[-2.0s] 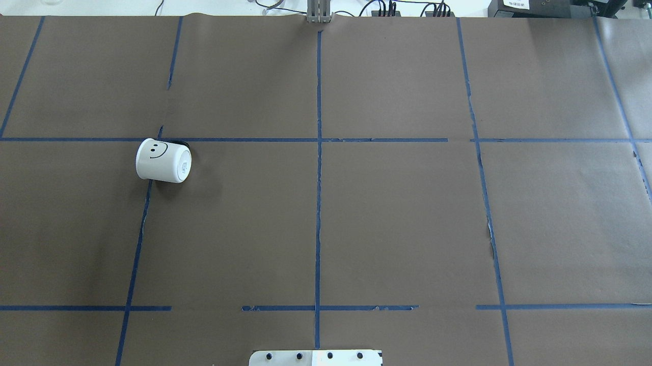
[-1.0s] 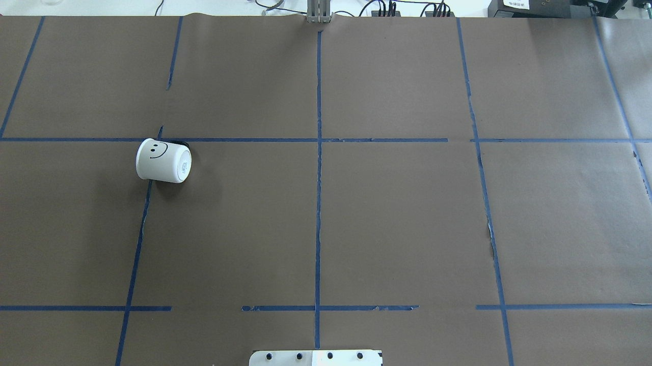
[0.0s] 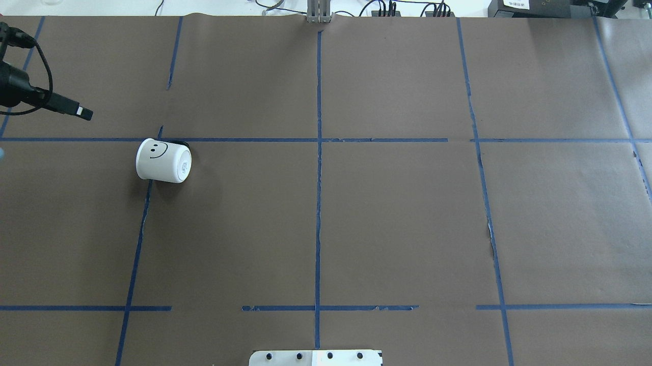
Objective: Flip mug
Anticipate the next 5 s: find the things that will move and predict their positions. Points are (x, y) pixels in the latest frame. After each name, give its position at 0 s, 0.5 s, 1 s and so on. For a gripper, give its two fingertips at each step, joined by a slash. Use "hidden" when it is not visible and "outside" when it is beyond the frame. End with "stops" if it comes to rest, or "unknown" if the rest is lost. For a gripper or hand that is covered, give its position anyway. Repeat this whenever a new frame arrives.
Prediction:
robot's left gripper: (64, 109)/(89, 116) (76, 117)/(101, 112) (83, 122)/(103, 115) (105, 135)/(122, 126) (119, 142)/(134, 131) (133, 151)/(147, 139) (144, 154)/(158, 144) (150, 155)/(163, 146) (154, 155)/(165, 147) (156, 154)/(165, 147) (161, 154)/(169, 147)

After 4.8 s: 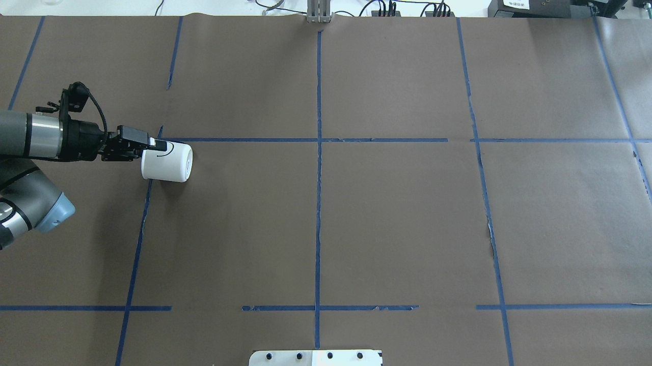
white smiley-face mug: (167, 161) (173, 160) (187, 158) (204, 156) (231, 145) (267, 130) (308, 131) hidden hidden hidden hidden
robot's left gripper: (158, 154)/(167, 147) (167, 153)/(172, 149) (180, 152)/(181, 151) (196, 148)/(197, 147) (228, 136)/(230, 134) (270, 114)/(272, 113) (322, 116)/(326, 116) (343, 149)/(346, 149) (339, 161)/(342, 162) (335, 168)/(338, 168) (329, 170)/(332, 171)

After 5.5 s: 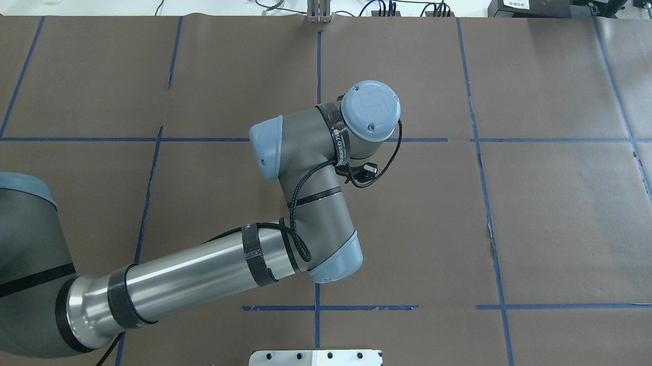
robot's left gripper: (325, 173)/(341, 178) (318, 163)/(357, 175) (288, 128)/(329, 143) (235, 81)/(275, 101) (171, 57)/(207, 81) (86, 58)/(122, 79) outside/(6, 97) outside outside outside outside

